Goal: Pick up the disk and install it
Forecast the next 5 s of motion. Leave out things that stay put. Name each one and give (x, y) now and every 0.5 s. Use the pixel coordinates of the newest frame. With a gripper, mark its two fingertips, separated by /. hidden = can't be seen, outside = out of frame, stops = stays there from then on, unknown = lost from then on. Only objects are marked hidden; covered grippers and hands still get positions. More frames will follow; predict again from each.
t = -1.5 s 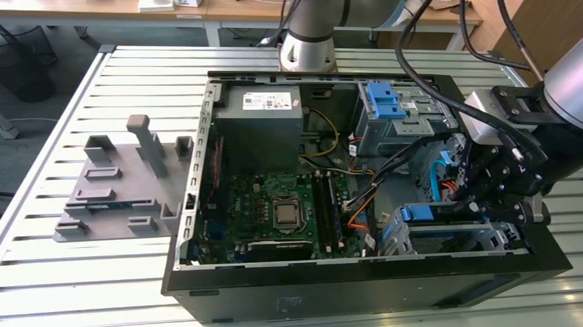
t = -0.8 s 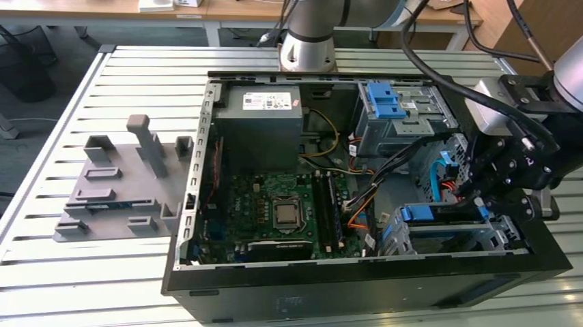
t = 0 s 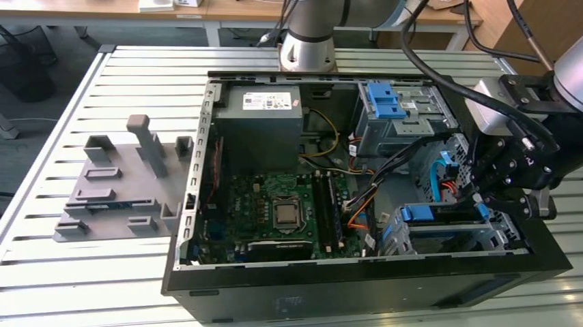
gripper: (467, 200)/(467, 201) (467, 200)/(467, 200) (467, 200)/(467, 200) (466, 200)/(466, 201) (465, 200)/(465, 200) (468, 197)/(468, 197) (464, 197)/(464, 197) (458, 197)/(458, 197) (459, 195)/(459, 195) (463, 190)/(463, 190) (467, 184)/(468, 185)

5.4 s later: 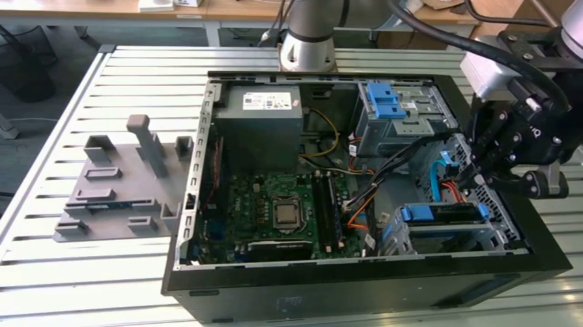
gripper: (467, 183)/(467, 184) (464, 183)/(464, 183) (461, 180)/(462, 180) (460, 176)/(460, 176) (459, 172)/(459, 172) (457, 168)/(458, 169) (456, 165)/(456, 165) (455, 161)/(455, 161) (455, 162)/(455, 162) (454, 163)/(455, 164) (451, 160)/(456, 170)

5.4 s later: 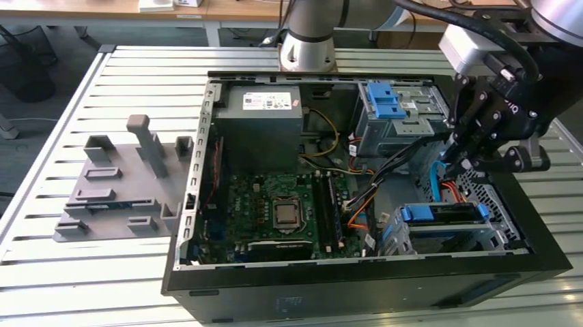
gripper: (450, 162)/(455, 171) (449, 163)/(454, 172) (448, 164)/(453, 174) (447, 166)/(452, 176) (448, 170)/(450, 175) (448, 172)/(450, 176) (449, 177)/(451, 181) (448, 176)/(450, 180) (447, 178)/(449, 182) (448, 182)/(450, 186) (448, 188)/(450, 192)

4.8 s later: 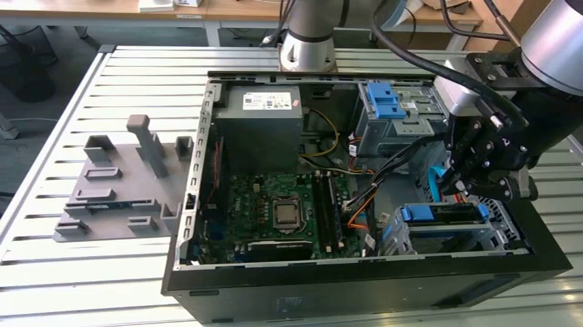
gripper: (448, 185)/(450, 190) (448, 188)/(450, 192) (448, 189)/(450, 193) (448, 192)/(450, 197) (449, 193)/(451, 197) (449, 195)/(451, 199) stops

